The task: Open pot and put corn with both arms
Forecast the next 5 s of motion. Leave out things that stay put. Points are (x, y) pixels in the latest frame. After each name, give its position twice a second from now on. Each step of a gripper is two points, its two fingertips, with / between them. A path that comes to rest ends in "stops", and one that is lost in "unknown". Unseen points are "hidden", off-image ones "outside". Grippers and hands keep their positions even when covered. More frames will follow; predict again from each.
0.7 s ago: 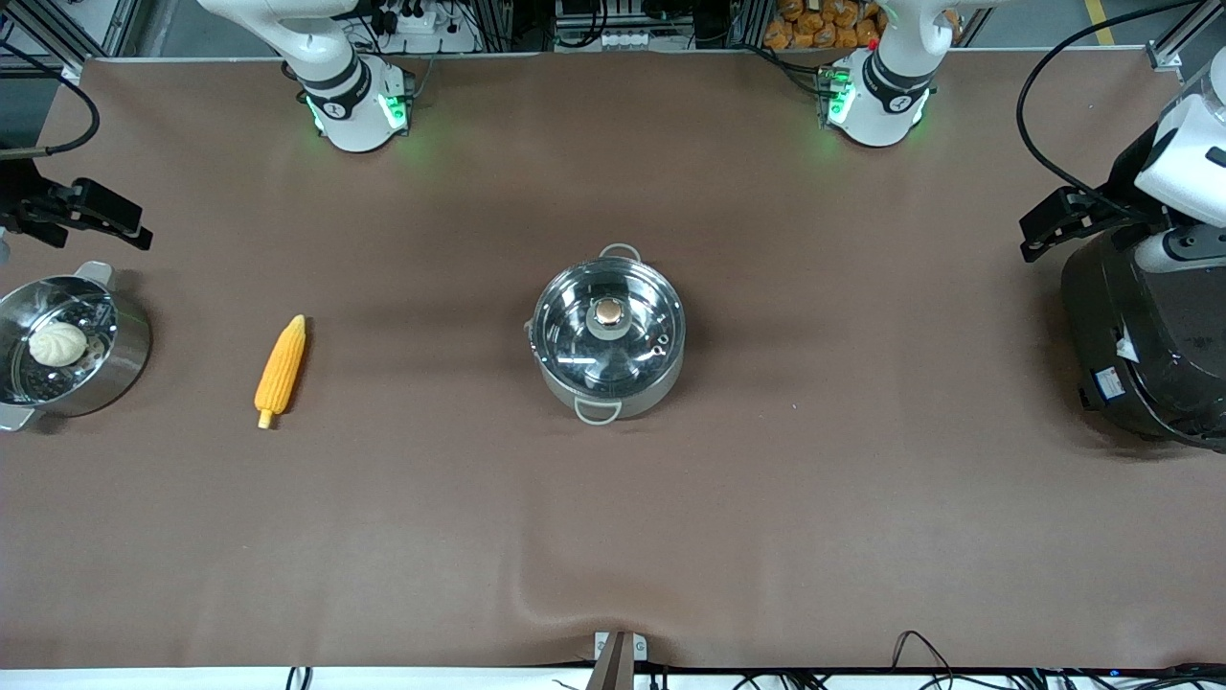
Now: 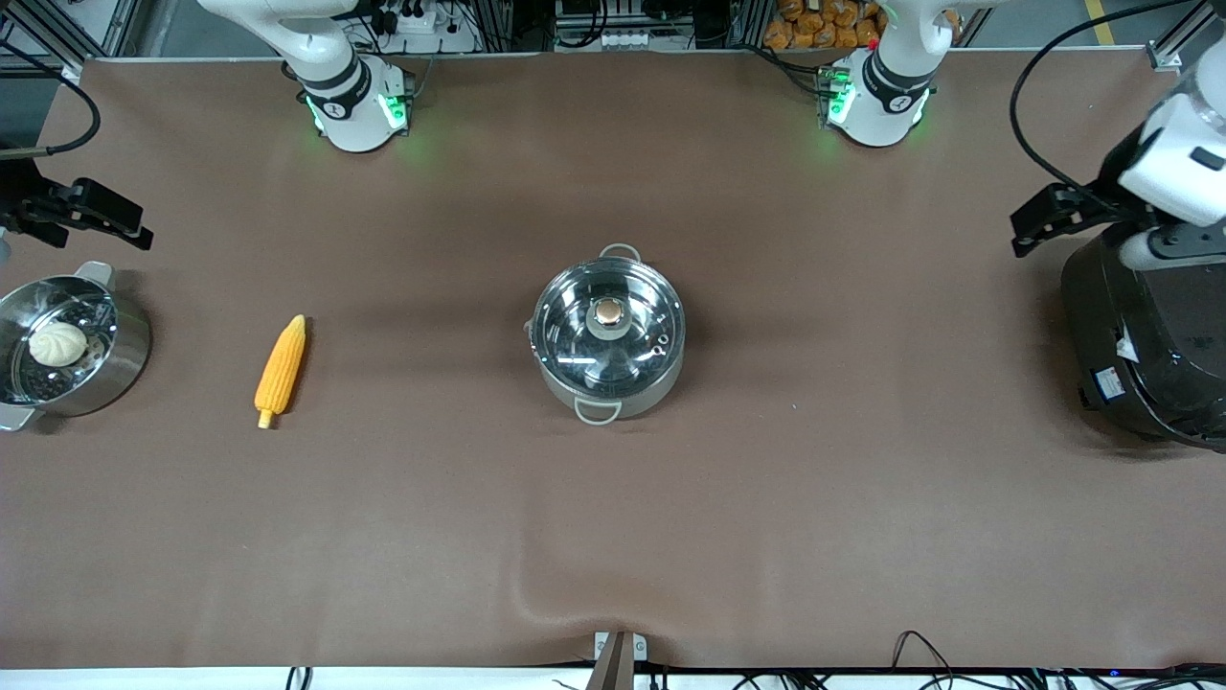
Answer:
yellow corn cob: (282, 370) (282, 370) (282, 370) (282, 370) (282, 370) (282, 370) (282, 370) (280, 370) (313, 357) (390, 328) (467, 300)
glass pot lid with knob: (607, 324) (607, 324) (607, 324) (607, 324) (607, 324) (607, 324) (607, 324) (621, 325) (684, 332) (779, 346) (874, 360)
robot's left gripper: (1017, 252)/(1101, 243) (844, 268)/(919, 257) (680, 298)/(744, 281) (593, 307)/(651, 291) (579, 317)/(634, 301) (585, 323)/(634, 307) (594, 322)/(623, 313) (596, 323)/(625, 315) (688, 318)/(721, 307) (860, 339)/(895, 330) (888, 363)/(919, 356)
robot's right gripper: (69, 241)/(148, 243) (70, 241)/(148, 243) (82, 254)/(158, 257) (144, 336)/(207, 342) (202, 352)/(256, 359) (198, 343)/(248, 351) (238, 364)/(285, 370) (253, 366)/(299, 372) (271, 368)/(293, 370) (314, 338)/(335, 335) (443, 293)/(465, 286)

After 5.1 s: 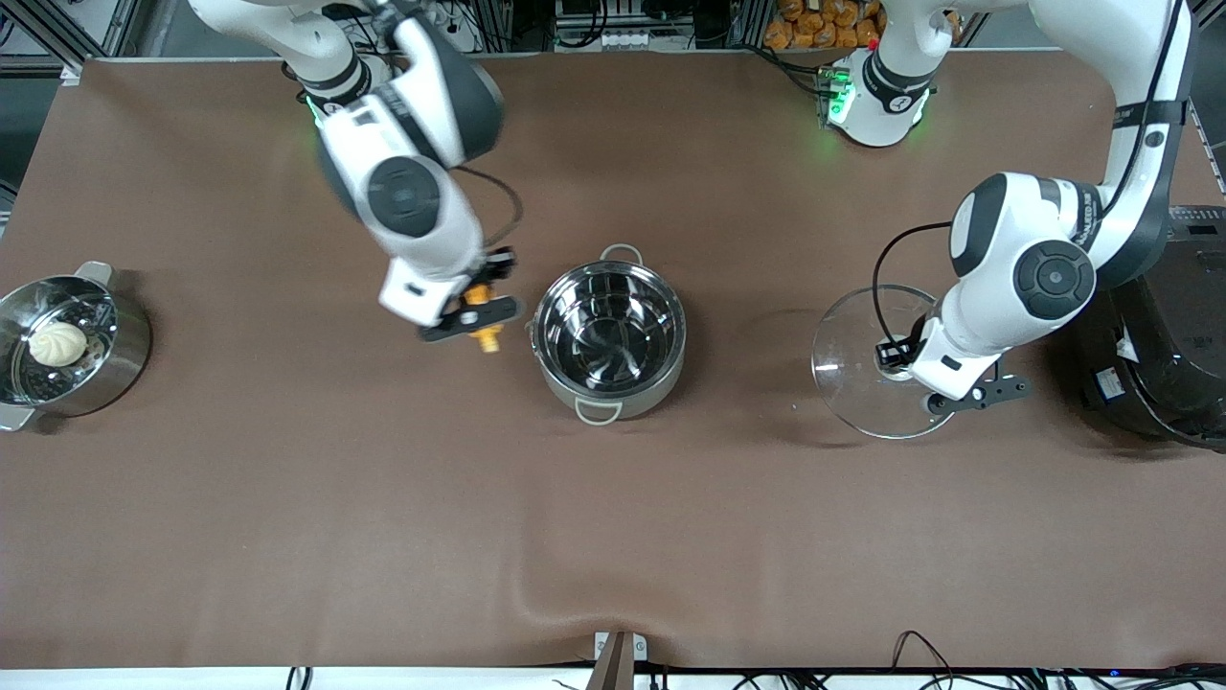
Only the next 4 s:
yellow corn cob: (479, 295) (530, 308) (582, 322) (606, 328) stops
robot's left gripper: (888, 364)/(918, 358) (884, 370)/(911, 365) (875, 372)/(901, 368) (898, 384)/(950, 372) (969, 373)/(1039, 357) (995, 307)/(1073, 291) (994, 271)/(1075, 255) (988, 263)/(1068, 250) (1007, 265)/(1085, 255)
robot's right gripper: (464, 290)/(487, 283) (543, 304)/(565, 300) (584, 314)/(606, 311) (590, 321)/(612, 317) (586, 320)/(631, 311) (527, 336)/(584, 325) (344, 356)/(405, 337) (167, 322)/(237, 311) (105, 252)/(180, 251)

